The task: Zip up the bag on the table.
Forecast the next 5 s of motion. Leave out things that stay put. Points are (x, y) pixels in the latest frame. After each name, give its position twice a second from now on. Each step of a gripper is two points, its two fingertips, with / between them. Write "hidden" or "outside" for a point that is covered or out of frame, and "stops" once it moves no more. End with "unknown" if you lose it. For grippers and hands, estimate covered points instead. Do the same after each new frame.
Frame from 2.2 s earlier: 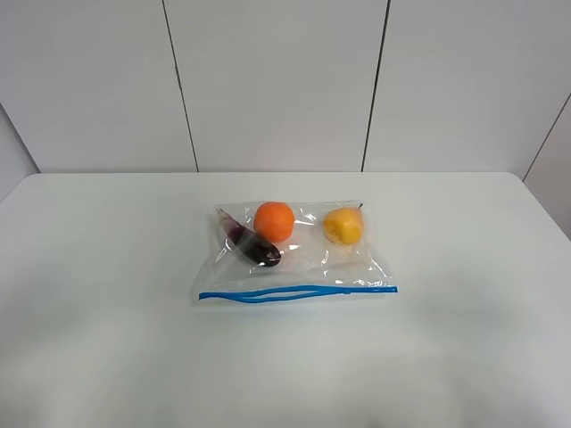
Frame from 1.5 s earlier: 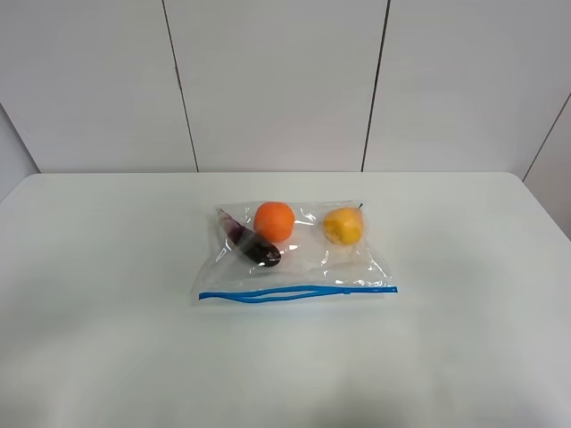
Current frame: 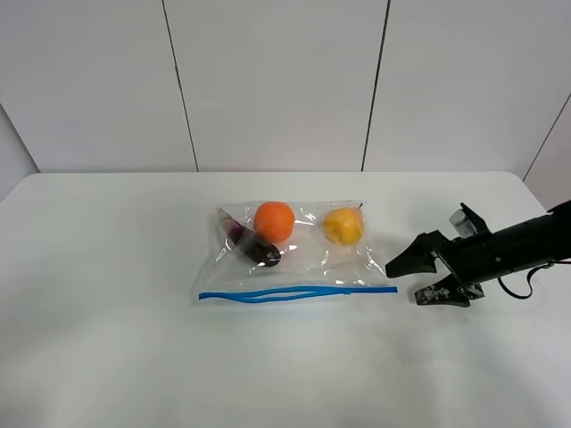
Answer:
clear zip bag of produce with blue zipper: (294, 252) (294, 252) (294, 252) (294, 252) (293, 252) (293, 252) (292, 249) (288, 232) (290, 218) stops
right gripper: (386, 271)/(416, 298) (380, 262)/(403, 291) (378, 261)/(398, 292) (352, 268)/(376, 297) (356, 275)/(373, 296) (361, 281)/(371, 294) (365, 282)/(369, 289) (361, 252)/(365, 259) (366, 224)/(369, 231) stops

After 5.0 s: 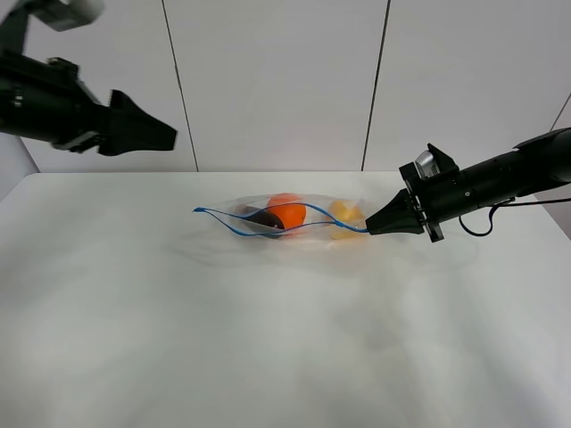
left gripper: (176, 133)/(173, 148) (305, 200)/(299, 211) (317, 196)/(317, 227) (328, 192)/(336, 242) (340, 190)/(345, 247) (349, 190)/(347, 245) (348, 203)/(342, 242) (335, 203)/(332, 238) (333, 211)/(331, 226) (335, 215)/(333, 223) (337, 218)/(336, 224)

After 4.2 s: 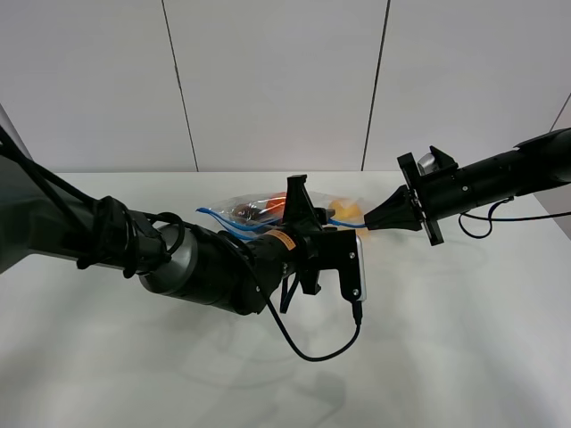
clear zip bag of produce with blue zipper: (292, 216) (292, 215) (292, 215) (296, 213) (304, 208) (311, 203) stops
left gripper: (333, 213)/(331, 222) (336, 216)/(334, 223) (338, 219)/(337, 225) (328, 215)/(326, 220) (301, 202)/(300, 208) (274, 190)/(273, 195) (244, 180)/(244, 185) (217, 171)/(220, 182) (197, 163)/(206, 188) (182, 167)/(188, 195) (164, 180)/(155, 201)
right gripper: (364, 219)/(368, 226) (364, 219)/(368, 226) (364, 219)/(368, 226) (365, 213)/(369, 220) (368, 200)/(372, 207) (371, 187)/(374, 194) (372, 185)/(375, 193) (374, 186)/(377, 193) stops

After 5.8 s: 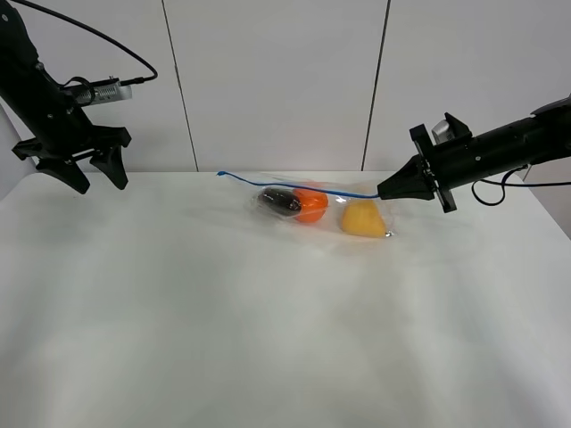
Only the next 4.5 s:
clear zip bag of produce with blue zipper: (315, 203) (315, 205) (302, 250) stops
left gripper: (122, 188)/(84, 193) (78, 191)/(31, 193) (37, 231)/(0, 232) outside outside outside outside outside outside outside
right gripper: (377, 189)/(380, 196) (369, 178)/(390, 210) (410, 180)/(456, 199) (466, 216)/(509, 229) (522, 251)/(562, 258) outside outside outside outside outside

